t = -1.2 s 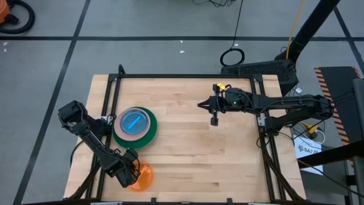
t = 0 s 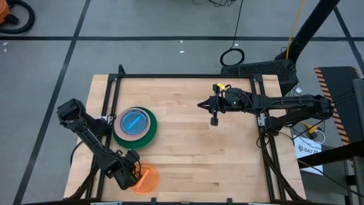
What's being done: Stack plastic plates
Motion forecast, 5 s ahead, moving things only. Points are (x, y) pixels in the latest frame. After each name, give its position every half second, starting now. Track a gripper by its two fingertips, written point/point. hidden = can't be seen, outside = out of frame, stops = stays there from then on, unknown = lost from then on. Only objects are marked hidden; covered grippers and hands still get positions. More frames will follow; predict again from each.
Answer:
translucent orange plate: (144, 178) (148, 165) (140, 138) (135, 125) stops
robot's left gripper: (133, 168)/(133, 168) (139, 159)/(139, 159) (129, 131)/(129, 131) (122, 114)/(122, 114) (121, 111)/(121, 112) (122, 111)/(123, 112) (141, 115)/(142, 117) (142, 119)/(142, 121) (137, 116)/(137, 118) (142, 119)/(142, 121) (144, 127)/(144, 129)
robot's right gripper: (197, 105)/(197, 105) (197, 105)/(197, 105) (197, 105)/(197, 105) (197, 105)/(197, 105) (198, 106)/(198, 105) (198, 106)/(198, 105) (199, 107)/(199, 106) (211, 115)/(211, 115) (223, 117)/(223, 117) stops

